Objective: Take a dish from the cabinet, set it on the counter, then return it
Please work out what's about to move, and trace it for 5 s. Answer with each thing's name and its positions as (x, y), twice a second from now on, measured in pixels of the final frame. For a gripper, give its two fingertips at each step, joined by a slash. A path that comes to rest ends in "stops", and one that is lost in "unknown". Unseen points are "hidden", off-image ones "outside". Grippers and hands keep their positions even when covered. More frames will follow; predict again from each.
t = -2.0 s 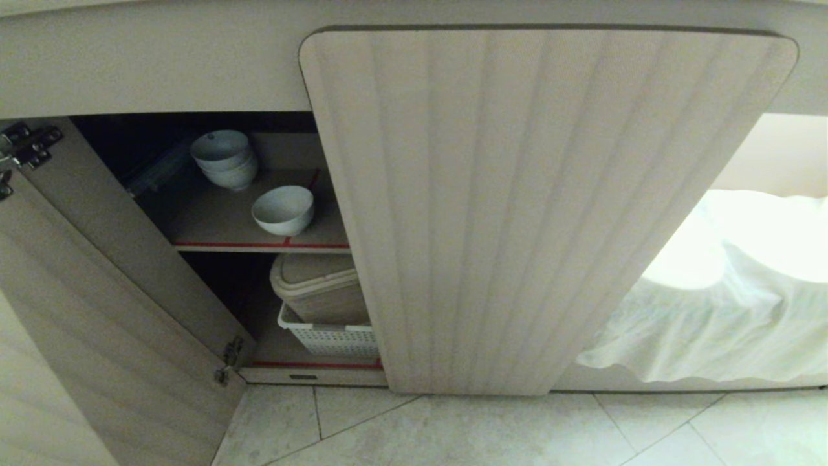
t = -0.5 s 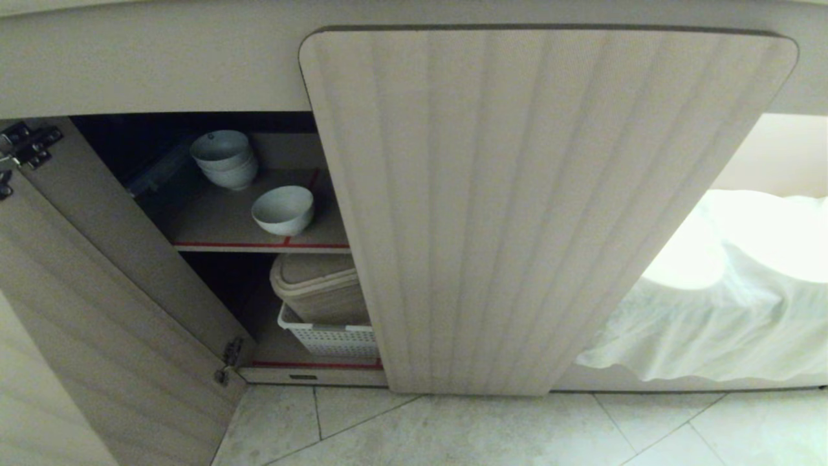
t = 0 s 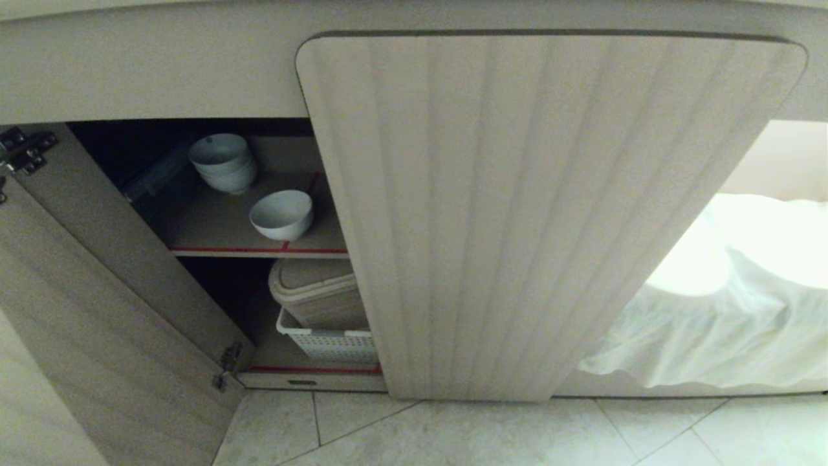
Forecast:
white bowl: (281, 215) (270, 238) stops
robot's left gripper: outside outside outside outside outside (82, 461)/(84, 462) (145, 407)/(147, 407) (170, 362)/(172, 362) (187, 334)/(188, 332) (206, 311)/(207, 309) (215, 297)/(216, 295)

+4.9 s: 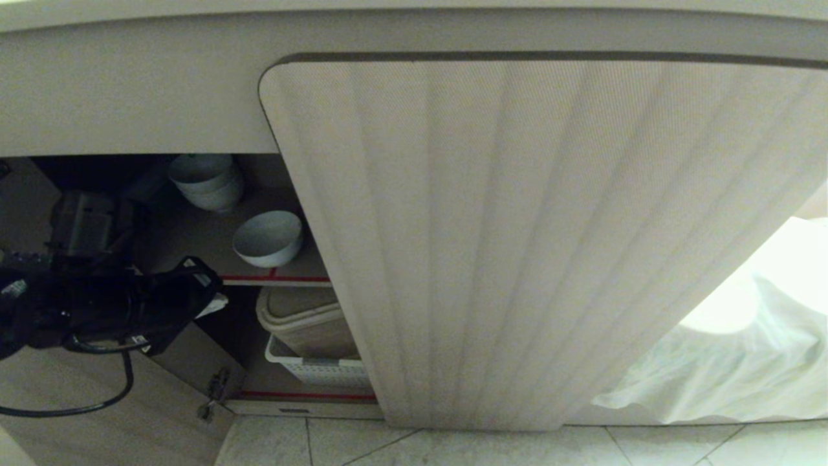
robot's left gripper: (214, 299)/(215, 297) (221, 287)/(222, 286) (215, 297)/(230, 276) (207, 306)/(239, 263) (212, 287)/(246, 239) (216, 293)/(250, 244) (208, 291)/(242, 241) (209, 285)/(243, 235) stops

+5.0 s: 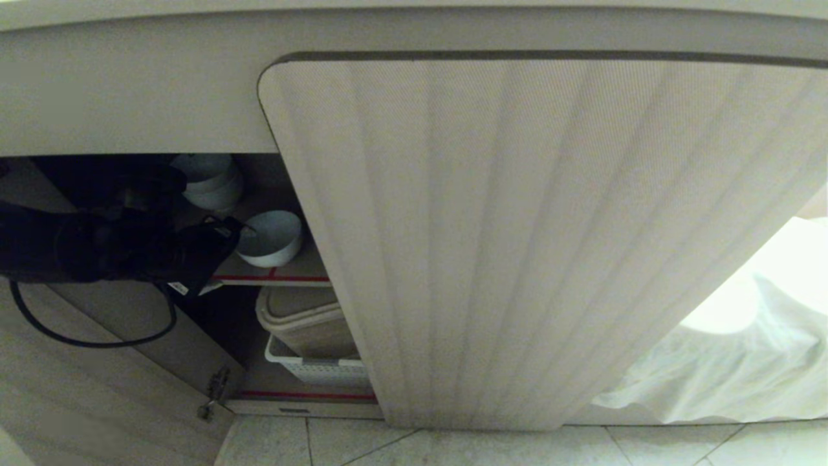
white bowl: (269, 239) (269, 239) (269, 239) (269, 239) (269, 239) (269, 239) (265, 235) (262, 233) (260, 243) (257, 254) (252, 265)
robot's left gripper: (211, 280)/(246, 231) (215, 283)/(249, 235) (221, 279)/(254, 232) (226, 281)/(259, 234) (226, 279)/(259, 233) (228, 268)/(250, 239) (238, 255)/(240, 252) (236, 255)/(239, 251) (234, 262)/(237, 259) (230, 275)/(233, 271) (225, 285)/(228, 282)

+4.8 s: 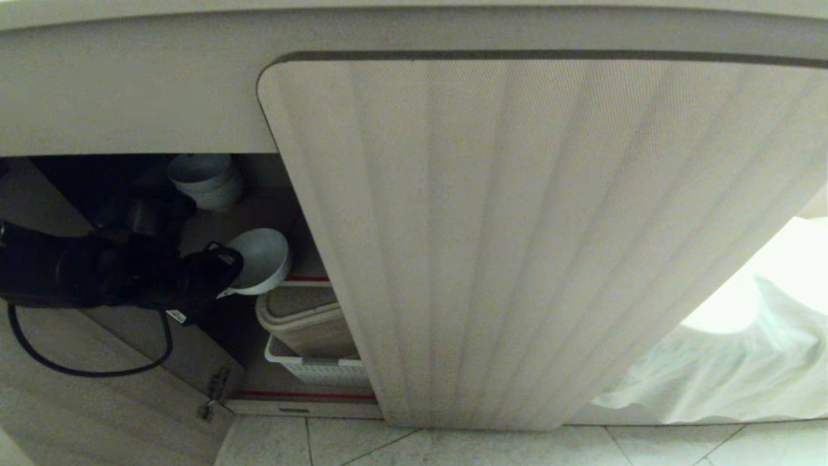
white bowl: (254, 261) (249, 271) (243, 281) (240, 297) (241, 341) (242, 384) (239, 425) (230, 456) (229, 459) stops
robot's left gripper: (227, 284)/(230, 280) (226, 290)/(229, 286) (220, 304)/(223, 300) (206, 314)/(209, 309) (196, 337)/(200, 333) (205, 386)/(210, 381) (205, 438)/(211, 435) outside outside outside outside

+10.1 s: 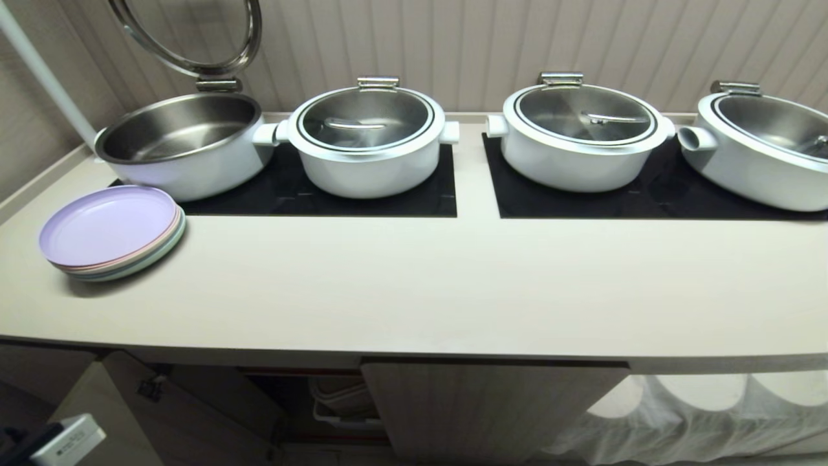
white bowl: hidden hidden hidden (220, 462) (227, 443) (259, 387) (310, 329) (341, 301) (351, 294) stops
robot's left gripper: outside outside outside outside (186, 461)/(192, 460) (219, 380)/(225, 378) (280, 314)/(285, 313) (307, 302)/(311, 300) (316, 298)/(321, 296) stops

